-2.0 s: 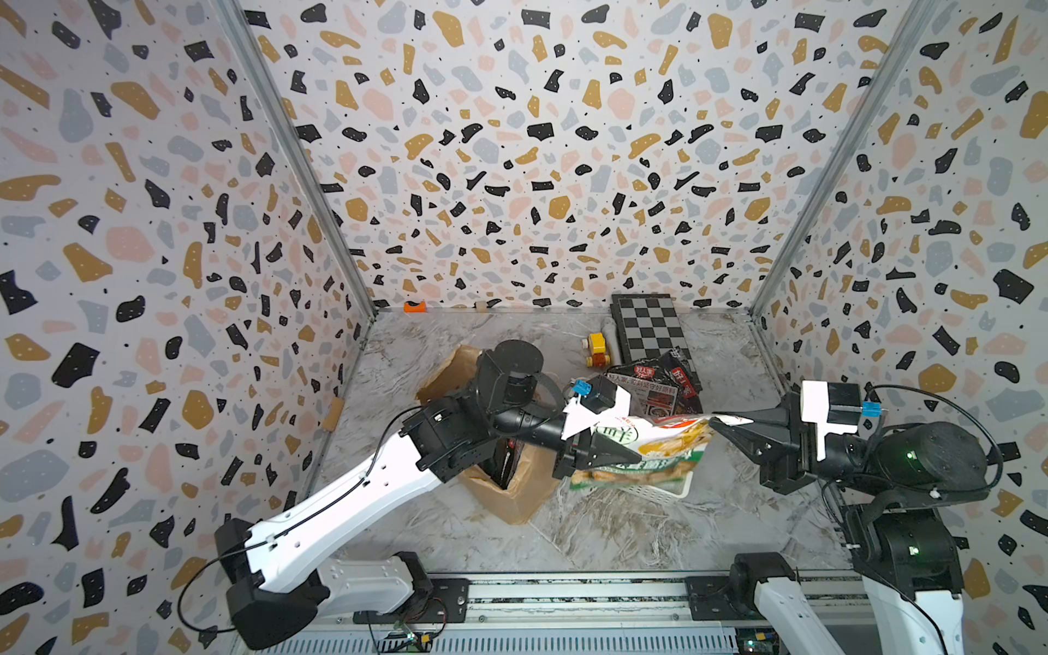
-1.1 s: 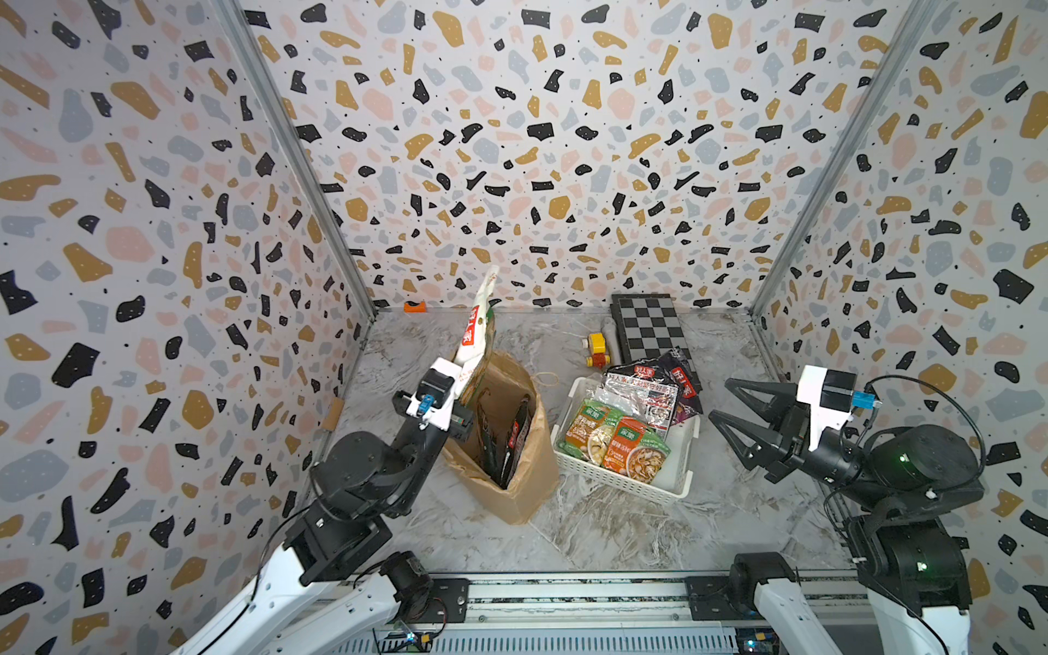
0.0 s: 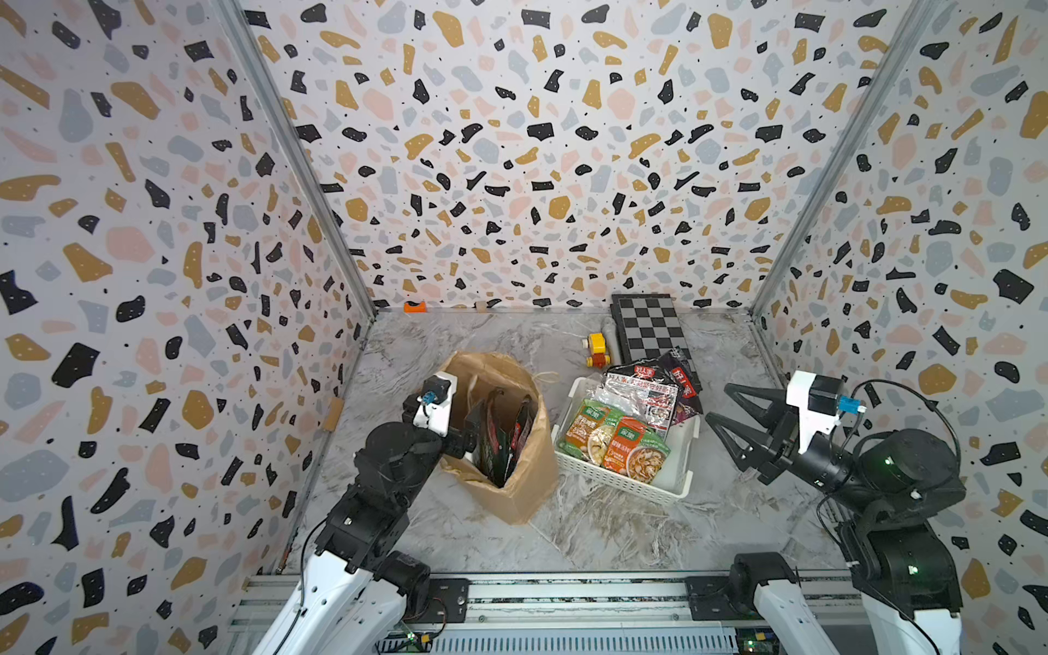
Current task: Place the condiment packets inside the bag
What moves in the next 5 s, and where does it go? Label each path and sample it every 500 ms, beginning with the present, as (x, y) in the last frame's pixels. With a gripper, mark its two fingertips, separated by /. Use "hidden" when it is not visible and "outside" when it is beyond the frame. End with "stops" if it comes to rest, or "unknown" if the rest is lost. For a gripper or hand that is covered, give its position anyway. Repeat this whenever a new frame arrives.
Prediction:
black and yellow condiment packet: (668, 386) (668, 386) (668, 385) (666, 383) (670, 379) (679, 374) (684, 430) (628, 408) (556, 364) (473, 341) (461, 347)
robot's left gripper: (443, 386)/(481, 400) (410, 363)/(464, 373) (434, 390)/(482, 405) (441, 399)/(487, 416) (444, 387)/(490, 407) (542, 375)/(574, 423) (657, 405)/(679, 473) (692, 429)/(693, 431) (575, 388)/(575, 388) (471, 361)/(472, 361) (450, 358)/(450, 358)
robot's right gripper: (707, 410)/(725, 384) (671, 374)/(693, 368) (673, 384)/(693, 384) (681, 391)/(691, 393) (694, 371)/(694, 371) (724, 353)/(724, 353) (728, 393)/(728, 393) (732, 407)/(732, 407) (721, 424)/(738, 399) (716, 417)/(732, 395) (714, 418)/(731, 396)

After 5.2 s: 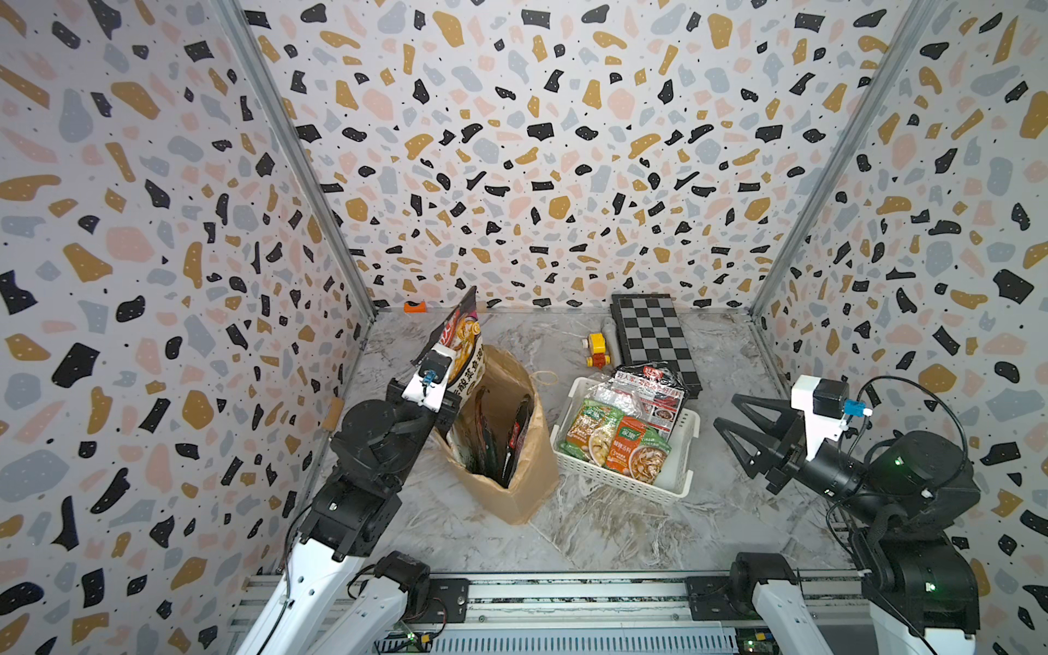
black and yellow condiment packet: (457, 349) (457, 359) (454, 408) (454, 436) (452, 436) (450, 436) (449, 437) (445, 437) (446, 424) (451, 421) (456, 424)
robot's left gripper: (448, 357)/(448, 357) (450, 367)/(450, 367) (428, 368)/(453, 374) (418, 354)/(462, 362) (383, 412)/(431, 413) (386, 423)/(431, 423) (406, 427)/(426, 427) (414, 432)/(414, 432) (415, 408)/(415, 408) (415, 402)/(415, 402) (381, 380)/(439, 385)
robot's right gripper: (715, 417)/(732, 396) (715, 418)/(732, 396) (714, 418)/(732, 397) (682, 400)/(696, 397) (607, 414)/(622, 396) (517, 405)/(515, 365) (488, 400)/(484, 368) (481, 387)/(479, 363) (490, 345)/(490, 345) (511, 352)/(515, 346) (564, 352)/(597, 321)

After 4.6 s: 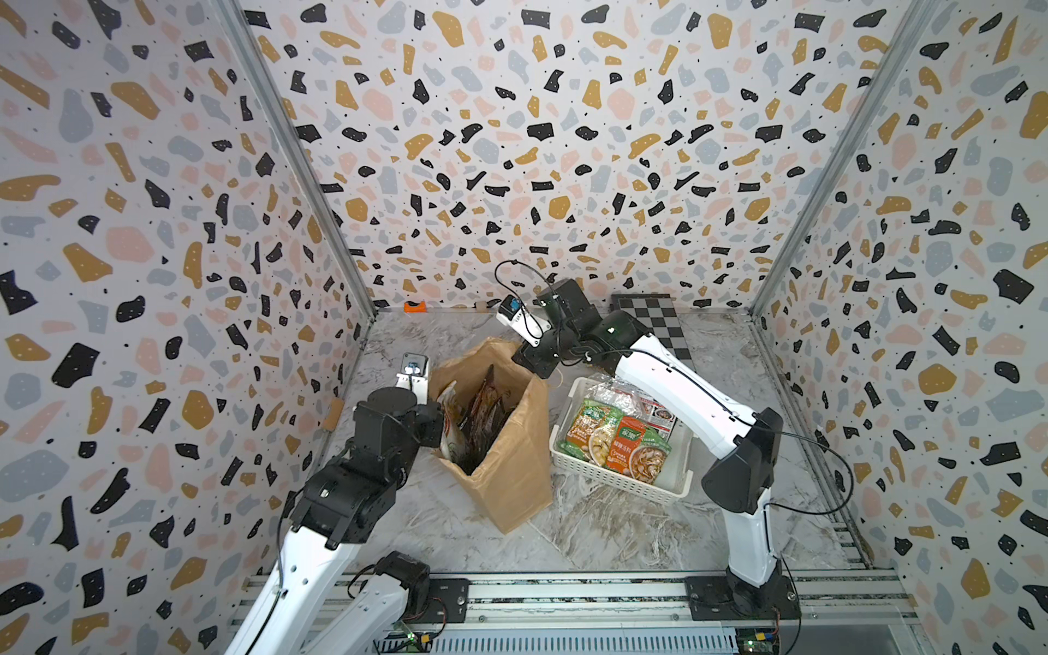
black, red and white condiment packet: (647, 398) (647, 398) (647, 398) (643, 398) (662, 389) (656, 351) (652, 382) (682, 405) (646, 398) (504, 376) (523, 381)
robot's left gripper: (418, 392)/(424, 393) (373, 378)/(433, 384) (447, 392)/(489, 406) (439, 409)/(482, 424) (412, 413)/(463, 425) (400, 409)/(453, 423) (558, 364)/(587, 422) (630, 375)/(658, 430) (631, 409)/(631, 409) (445, 385)/(446, 385) (500, 406)/(501, 406)
robot's right gripper: (514, 358)/(525, 343) (592, 357)/(630, 328) (650, 412)/(685, 413) (657, 395)/(671, 399) (678, 376)/(678, 376) (694, 333)/(694, 332) (696, 345)/(696, 344) (709, 373)/(709, 373) (712, 395)/(710, 372) (689, 401)/(694, 379) (692, 407)/(699, 387)

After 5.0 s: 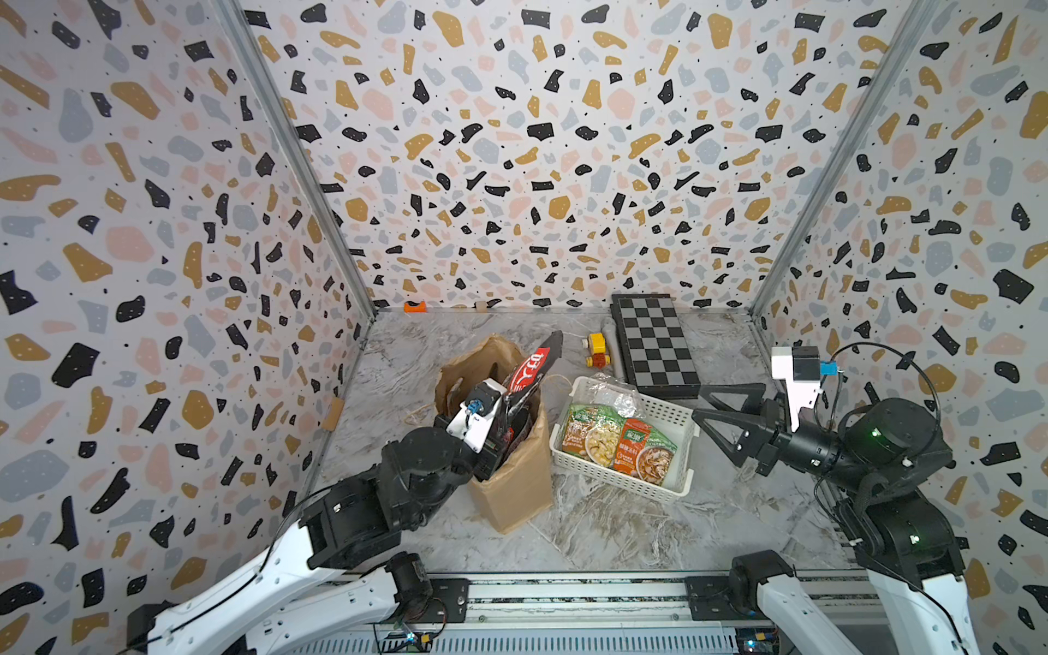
black, red and white condiment packet: (527, 382) (518, 401) (501, 426) (490, 427) stops
orange condiment packet: (644, 452) (644, 452) (644, 452) (644, 452) (644, 452) (644, 452) (645, 452) (650, 416) (629, 426) (596, 431) (514, 373)
robot's left gripper: (500, 405)/(500, 405) (503, 420)/(503, 420) (487, 401)/(510, 410) (438, 375)/(492, 391) (417, 403)/(470, 419) (418, 410)/(470, 428) (462, 404)/(506, 435) (578, 393)/(604, 444) (635, 432)/(642, 473) (590, 424)/(590, 424) (482, 337)/(482, 337)
robot's right gripper: (692, 408)/(699, 387) (689, 410)/(698, 391) (685, 409)/(696, 390) (660, 394)/(674, 387) (644, 427)/(673, 429) (645, 437)/(663, 437) (655, 434)/(655, 434) (663, 416)/(663, 416) (668, 448)/(668, 448) (667, 440)/(673, 419) (653, 428)/(662, 415)

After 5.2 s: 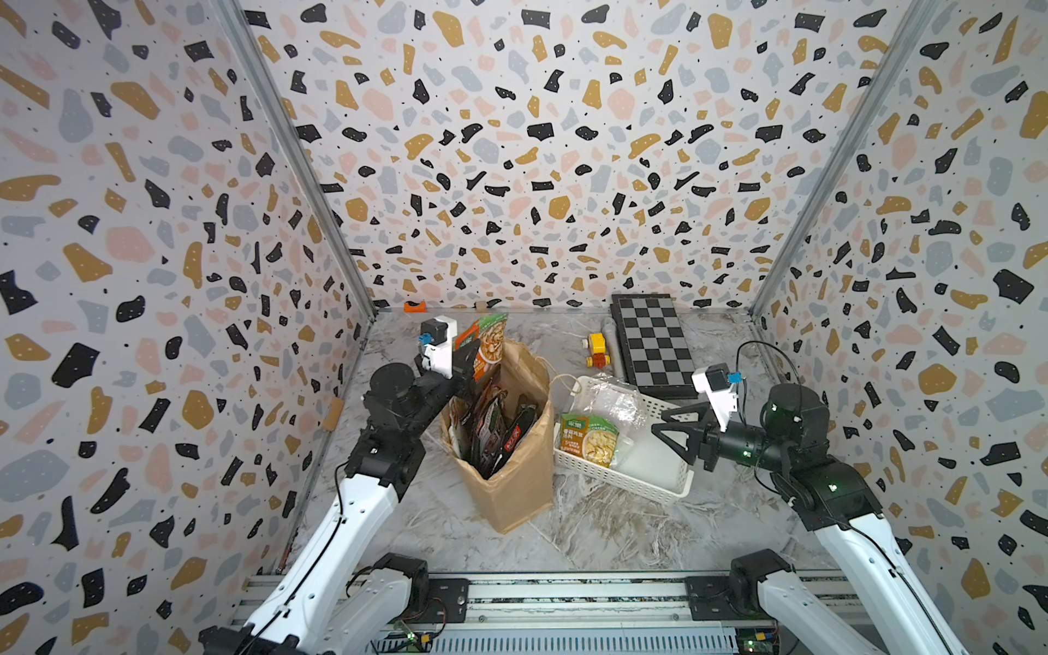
orange condiment packet: (481, 350) (487, 360) (486, 364) (486, 365) (480, 373) (478, 395) (481, 404) (481, 403) hidden (481, 403) (481, 403)
green condiment packet: (588, 437) (588, 437) (588, 437) (588, 437) (588, 437) (588, 437) (593, 432) (605, 433) (624, 458) (618, 458) (557, 407)
robot's left gripper: (477, 341)/(477, 341) (481, 351)/(481, 352) (456, 354)/(483, 364) (459, 350)/(486, 363) (469, 371)/(469, 371) (444, 377)/(472, 391) (421, 350)/(467, 367) (507, 390)/(533, 431) (599, 417)/(606, 471) (612, 468)/(612, 469) (490, 378)/(490, 378)
robot's right gripper: (652, 428)/(661, 416) (648, 432)/(657, 421) (640, 430)/(651, 421) (608, 437)/(619, 431) (605, 440)/(616, 434) (605, 440)/(616, 434) (598, 443)/(604, 439) (628, 418)/(628, 418) (638, 466)/(638, 466) (642, 477)/(643, 468) (647, 461)/(658, 435)

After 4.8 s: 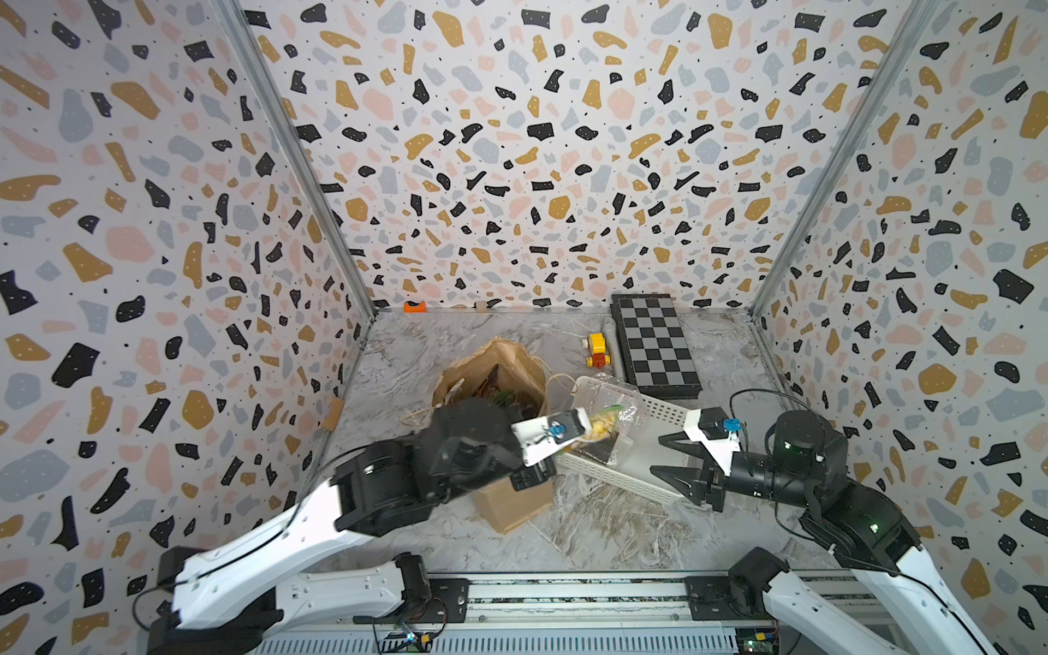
green condiment packet: (596, 426) (513, 386) (511, 398) (503, 399) (503, 408) (506, 418) (505, 419) (503, 419) (501, 419) (501, 419) hidden
clear packet with brown contents: (603, 424) (603, 424) (603, 424) (603, 424) (603, 424) (603, 424) (603, 424) (602, 424) (601, 424) (626, 407) (640, 436)
robot's left gripper: (568, 426)/(568, 426) (498, 394)/(498, 394) (493, 405)/(493, 405) (481, 404)/(481, 404) (494, 428)/(494, 428) (488, 439)/(488, 439) (464, 406)/(494, 441) (427, 380)/(480, 401) (423, 406)/(474, 427) (450, 388)/(497, 417) (582, 404)/(604, 462)
robot's right gripper: (649, 469)/(658, 441) (648, 458)/(659, 433) (648, 458)/(661, 435) (646, 457)/(659, 434) (642, 455)/(656, 433) (641, 453)/(654, 432) (640, 452)/(655, 430) (626, 422)/(655, 417) (616, 414)/(624, 414) (642, 395)/(642, 395) (656, 442)/(656, 442)

